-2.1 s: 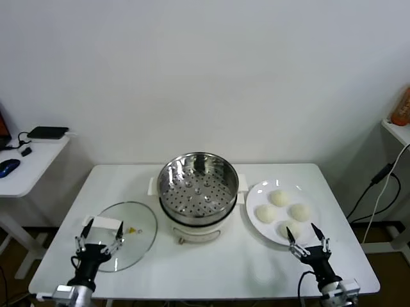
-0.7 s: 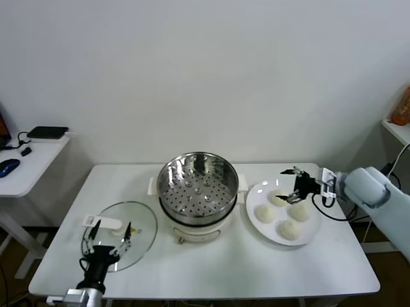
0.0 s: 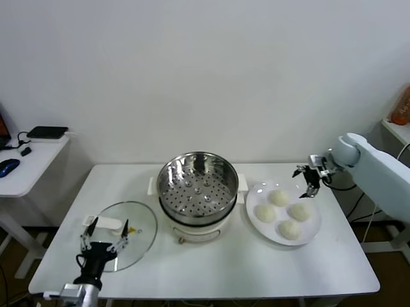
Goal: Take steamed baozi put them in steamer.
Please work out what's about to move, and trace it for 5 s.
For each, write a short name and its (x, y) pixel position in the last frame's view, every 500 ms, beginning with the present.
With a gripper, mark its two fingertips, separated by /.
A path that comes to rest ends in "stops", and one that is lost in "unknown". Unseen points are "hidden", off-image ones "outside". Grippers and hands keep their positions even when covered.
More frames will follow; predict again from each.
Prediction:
white baozi: (279, 198) (279, 198) (279, 198) (279, 197) (279, 196) (282, 185) (270, 152) (233, 144) (206, 157) (200, 166) (200, 169)
robot's left gripper: (97, 214)/(127, 216) (93, 214)/(123, 216) (91, 214)/(121, 216) (91, 215)/(120, 216) (90, 215)/(120, 217) (89, 215)/(119, 217) (89, 216)/(119, 217) (88, 215)/(118, 216) (82, 214)/(114, 215) stops
robot's right gripper: (292, 178)/(300, 198) (281, 183)/(289, 202) (276, 187)/(283, 205) (276, 188)/(282, 206) (277, 189)/(282, 204) (277, 172)/(284, 188) (256, 140)/(268, 155) (213, 140)/(230, 151) (192, 159)/(211, 166) (190, 165)/(209, 170) (189, 170)/(208, 175)

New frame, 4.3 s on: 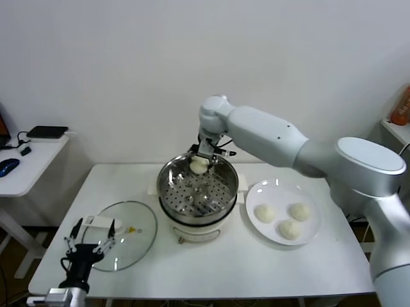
white baozi: (265, 213) (265, 213) (265, 213) (265, 213) (265, 213) (265, 213) (265, 213) (265, 213) (265, 213) (264, 212) (261, 195)
robot's left gripper: (82, 215)/(113, 216) (80, 216)/(112, 217) (80, 217)/(112, 218) (81, 217)/(113, 217) (87, 214)/(118, 215) (90, 211)/(122, 212) (88, 213)/(119, 214) stops
robot's right gripper: (190, 163)/(209, 168) (190, 169)/(208, 174) (187, 170)/(209, 175) (194, 160)/(217, 166) (239, 149)/(256, 166) (277, 168)/(286, 188) (276, 192)/(283, 212) (268, 201)/(274, 221) (263, 202)/(268, 222) (263, 204)/(268, 222) (265, 202)/(269, 219)

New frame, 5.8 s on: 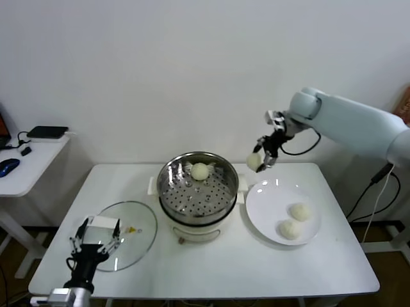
white baozi: (256, 161) (218, 156) (185, 173) (180, 184) (174, 189) stops
robot's right gripper: (250, 150)/(254, 168) (206, 146)/(210, 165) (182, 167)/(186, 185) (179, 174)/(183, 192) (180, 169)/(184, 188) (204, 160)/(210, 180) (263, 162)/(273, 183) (293, 196)/(306, 217) (293, 212)/(306, 233) (286, 216)/(299, 237) (285, 219)/(297, 239)

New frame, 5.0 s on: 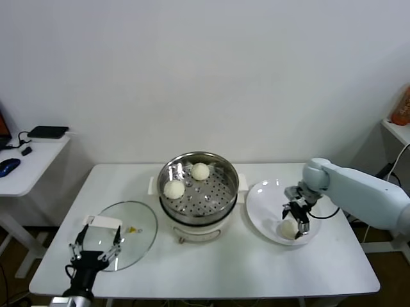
white baozi: (290, 230) (288, 229) (284, 204) (273, 184) (239, 184) (205, 185) (195, 200) (195, 205) stops
robot's left gripper: (88, 221)/(119, 222) (87, 221)/(119, 222) (87, 221)/(118, 222) (88, 221)/(119, 222) (87, 220)/(119, 222) (86, 219)/(118, 221) (86, 220)/(118, 221) (85, 219)/(117, 220) (86, 219)/(118, 220) (88, 217)/(119, 219) (93, 210)/(125, 212)
robot's right gripper: (285, 219)/(297, 239) (285, 221)/(295, 238) (283, 212)/(294, 228) (266, 168)/(283, 181) (226, 155)/(247, 163) (191, 180)/(213, 184) (185, 201)/(206, 203) (186, 207)/(208, 208) (183, 205)/(209, 206) (190, 185)/(216, 189) (246, 155)/(266, 172)

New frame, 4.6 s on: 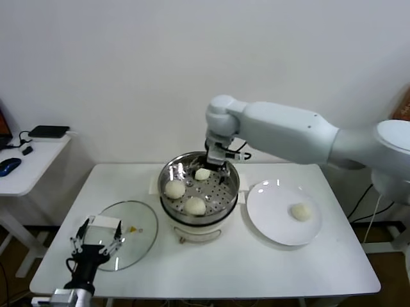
white baozi: (300, 212) (300, 212) (300, 212) (300, 212) (301, 211) (301, 210) (301, 203) (301, 197) (275, 160) (231, 150) (227, 163)
robot's left gripper: (88, 216)/(120, 217) (95, 209)/(126, 212) (95, 209)/(127, 212) (93, 211)/(125, 213) (92, 213)/(124, 216) (92, 215)/(124, 217) (92, 216)/(123, 218) (92, 215)/(123, 217) (93, 213)/(125, 216) (92, 212)/(124, 214) (89, 212)/(121, 214)
robot's right gripper: (196, 178)/(221, 184) (261, 154)/(279, 173) (311, 175)/(323, 196) (315, 194)/(324, 215) (304, 198)/(311, 218) (300, 201)/(306, 221) (299, 204)/(304, 220) (299, 192)/(304, 208) (274, 154)/(278, 171) (231, 142)/(235, 159) (213, 163)/(217, 180)

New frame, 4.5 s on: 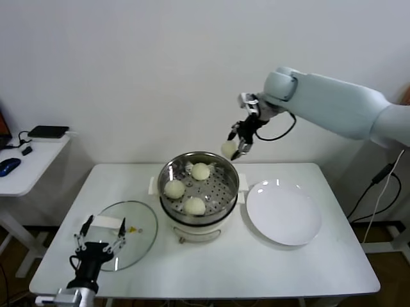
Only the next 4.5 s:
white baozi: (231, 150) (227, 163) (223, 176) (219, 189) stops
robot's left gripper: (92, 212)/(124, 214) (89, 212)/(121, 214) (89, 213)/(121, 215) (89, 214)/(121, 216) (89, 214)/(121, 216) (92, 213)/(124, 215) (98, 213)/(130, 216) stops
robot's right gripper: (231, 142)/(235, 159) (213, 163)/(217, 180) (219, 177)/(223, 194) (219, 179)/(223, 198) (217, 171)/(221, 192) (220, 154)/(223, 176) (238, 138)/(232, 161) (255, 137)/(240, 157) (267, 164)/(245, 176) (291, 199)/(267, 204)

